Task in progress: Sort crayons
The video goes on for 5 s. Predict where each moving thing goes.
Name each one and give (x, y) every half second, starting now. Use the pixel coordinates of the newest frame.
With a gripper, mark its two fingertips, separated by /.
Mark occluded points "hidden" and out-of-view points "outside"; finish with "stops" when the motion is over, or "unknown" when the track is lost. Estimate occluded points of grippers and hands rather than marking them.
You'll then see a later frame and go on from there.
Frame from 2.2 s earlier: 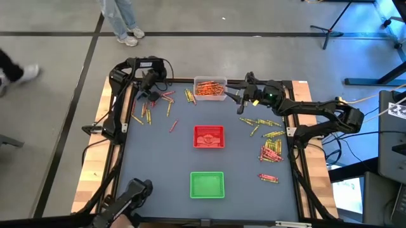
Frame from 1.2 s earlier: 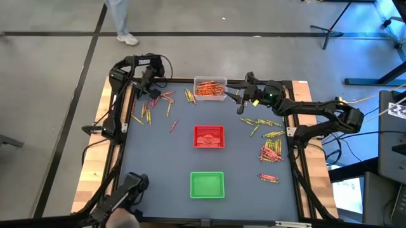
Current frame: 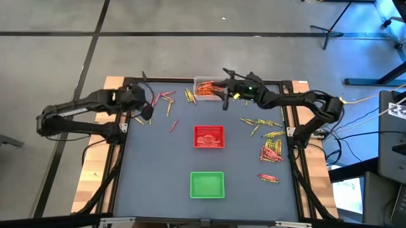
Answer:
robot's left gripper: (145, 100)/(145, 101) (154, 100)/(154, 100) (160, 110)/(160, 110) (156, 123)/(156, 123) (153, 129)/(153, 129) (146, 127)/(146, 127) (143, 125)/(143, 125) (139, 122)/(139, 122) (136, 113)/(136, 113) (144, 98)/(144, 99) (139, 88)/(142, 90)
robot's right gripper: (209, 91)/(210, 85) (200, 97)/(201, 91) (203, 99)/(203, 93) stops

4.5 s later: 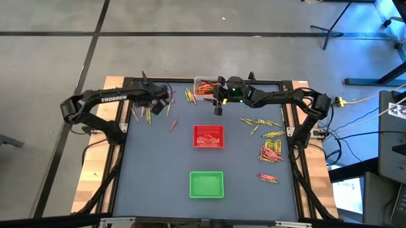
robot's left gripper: (144, 98)/(144, 99) (139, 88)/(142, 90) (136, 89)/(137, 91) (137, 95)/(137, 95) (139, 92)/(139, 92) (151, 99)/(151, 99) (174, 115)/(175, 116) (176, 123)/(177, 125) (172, 125)/(175, 127) (175, 126)/(175, 126) (197, 127)/(197, 128)
robot's right gripper: (204, 99)/(204, 93) (204, 99)/(204, 93) (204, 99)/(205, 94) (204, 99)/(205, 94) (204, 99)/(205, 94) (205, 100)/(206, 95) (209, 100)/(210, 95) (222, 110)/(223, 105) (222, 113)/(223, 107) (224, 113)/(225, 107) (233, 112)/(234, 107)

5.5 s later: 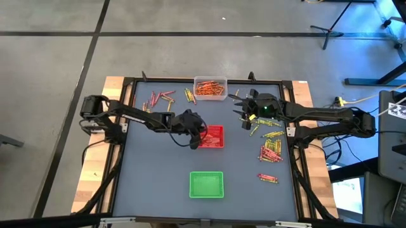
robot's left gripper: (206, 129)/(206, 130) (205, 131)/(205, 133) (197, 113)/(198, 116) (180, 94)/(182, 97) (170, 83)/(173, 87) (168, 84)/(170, 88) (169, 89)/(171, 93) (170, 92)/(171, 94) (173, 92)/(173, 92) (186, 91)/(186, 92) (208, 121)/(208, 122)

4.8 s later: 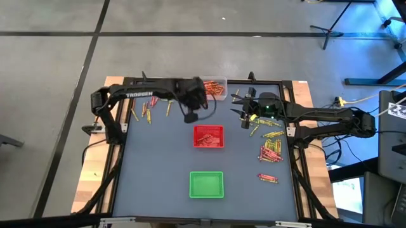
robot's left gripper: (201, 108)/(201, 108) (214, 128)/(214, 129) (211, 128)/(211, 131) (197, 109)/(198, 113) (175, 89)/(177, 93) (162, 88)/(163, 91) (161, 89)/(164, 92) (158, 93)/(161, 94) (157, 95)/(160, 96) (159, 95)/(159, 95) (170, 90)/(170, 90)

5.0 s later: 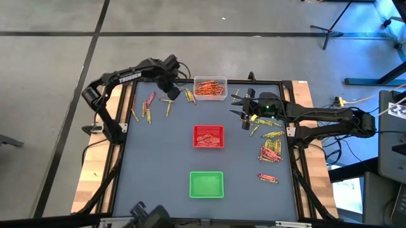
red crayon: (162, 94) hidden hidden hidden (210, 141) stops
robot's left gripper: (170, 90)/(170, 90) (192, 104)/(192, 104) (208, 126)/(208, 126) (212, 135)/(212, 135) (211, 131)/(211, 135) (193, 102)/(195, 106) (176, 77)/(178, 81) (172, 74)/(174, 77) (174, 83)/(175, 86) (176, 85)/(176, 88) (176, 87)/(177, 90)

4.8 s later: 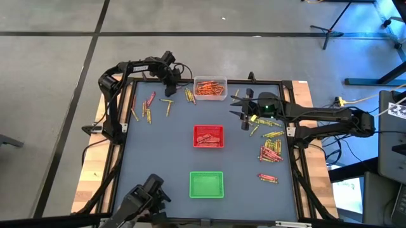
red crayon: (176, 88) hidden hidden hidden hidden hidden hidden hidden (219, 134) stops
robot's left gripper: (177, 87)/(177, 90) (175, 89)/(176, 91) (177, 90)/(177, 90) (193, 97)/(193, 97) (203, 126)/(203, 126) (206, 132)/(206, 133) (208, 130)/(208, 134) (203, 129)/(203, 133) stops
robot's right gripper: (229, 111)/(230, 106) (225, 111)/(226, 105) (225, 111)/(226, 105) (225, 111)/(226, 105) (225, 111)/(226, 105) (225, 112)/(226, 107) (226, 114)/(226, 109) (247, 130)/(248, 125) (260, 156)/(262, 151) (262, 161)/(262, 155) (259, 159)/(258, 154)

